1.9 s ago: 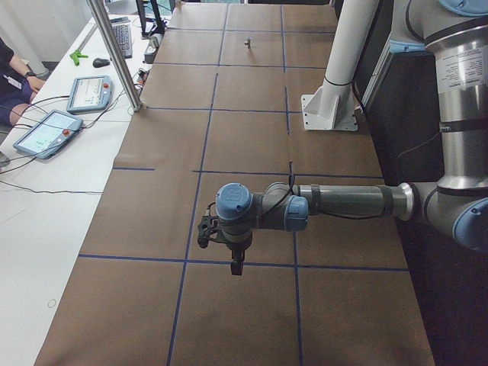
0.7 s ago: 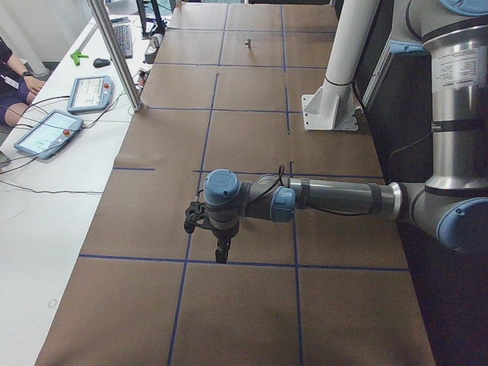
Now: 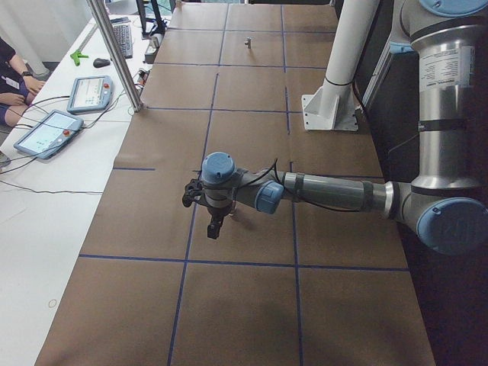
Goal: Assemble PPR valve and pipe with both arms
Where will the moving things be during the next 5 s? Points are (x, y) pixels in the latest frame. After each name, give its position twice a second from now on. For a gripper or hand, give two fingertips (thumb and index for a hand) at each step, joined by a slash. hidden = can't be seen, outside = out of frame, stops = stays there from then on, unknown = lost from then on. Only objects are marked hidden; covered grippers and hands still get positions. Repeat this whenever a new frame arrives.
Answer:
white and brass PPR valve: (232, 207) (232, 207) (232, 207) (231, 205) (230, 202) (229, 175) (230, 144) (233, 121) (236, 103) (239, 104) (241, 105)
hand on the right: (32, 91)/(38, 93) (27, 90)/(34, 93) (29, 89)/(34, 94) (34, 86)/(38, 90) (40, 81)/(44, 85) stops
robot's left gripper: (216, 236)/(225, 213) (223, 218)/(227, 197) (229, 212)/(231, 192) (230, 209)/(232, 195) (230, 202)/(231, 195) (228, 177)/(227, 170) (233, 137)/(230, 131) (240, 108)/(237, 104) (238, 100)/(235, 96) (242, 102)/(239, 98) (243, 103)/(240, 98)

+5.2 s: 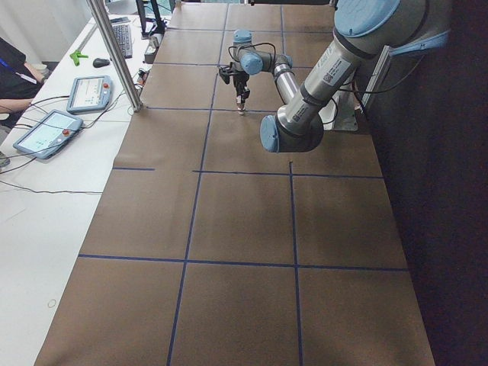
robot's left gripper: (244, 104)/(240, 98) (245, 102)/(239, 91) (244, 117)/(243, 104) (229, 160)/(236, 145) (216, 226)/(226, 205) (227, 271)/(234, 243) (232, 275)/(237, 247) stops
robot's right gripper: (257, 13)/(256, 7) (257, 13)/(256, 7) (256, 14)/(255, 9) (253, 19)/(250, 15) (247, 24)/(244, 20) (244, 29)/(242, 25) (248, 42)/(245, 36) (253, 47)/(249, 41) (254, 49)/(251, 44) (252, 48)/(251, 46) (246, 47)/(245, 45)

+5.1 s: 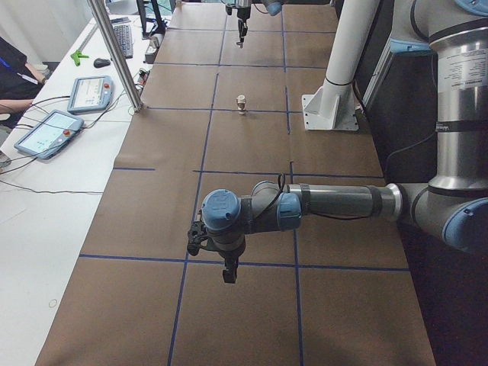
small metal pipe fitting: (240, 43) (241, 57) (242, 72) (243, 84) (241, 88) (240, 90) (239, 92) stops
robot's left gripper: (233, 276)/(237, 247) (227, 269)/(231, 240) (225, 263)/(228, 236) stops
robot's right gripper: (245, 47)/(244, 46) (242, 60)/(241, 58) (247, 73)/(246, 71) (244, 87)/(243, 84) (242, 91)/(241, 88) (243, 91)/(241, 88) (241, 93)/(240, 90) (241, 94)/(240, 91) (243, 95)/(242, 92) stops

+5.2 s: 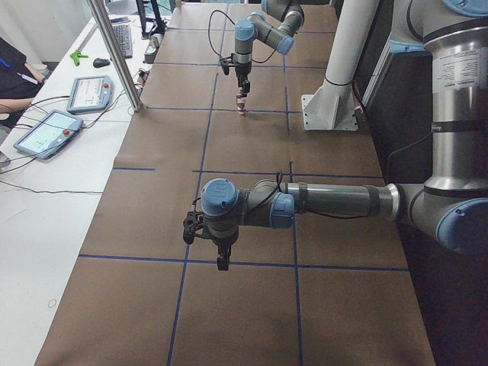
hand on the left: outside outside outside outside (31, 77)/(34, 79) (17, 70)/(20, 71) (7, 65)/(10, 64) stops
robot's left gripper: (226, 265)/(229, 237) (226, 265)/(229, 238) (226, 266)/(229, 239) (226, 266)/(229, 239) (227, 268)/(230, 240) (228, 269)/(231, 241) (238, 275)/(239, 247) stops
robot's right gripper: (245, 98)/(241, 90) (240, 93)/(236, 83) (223, 70)/(220, 62) (218, 48)/(214, 42) (230, 29)/(224, 24) (250, 16)/(247, 11) (259, 14)/(256, 8) stops

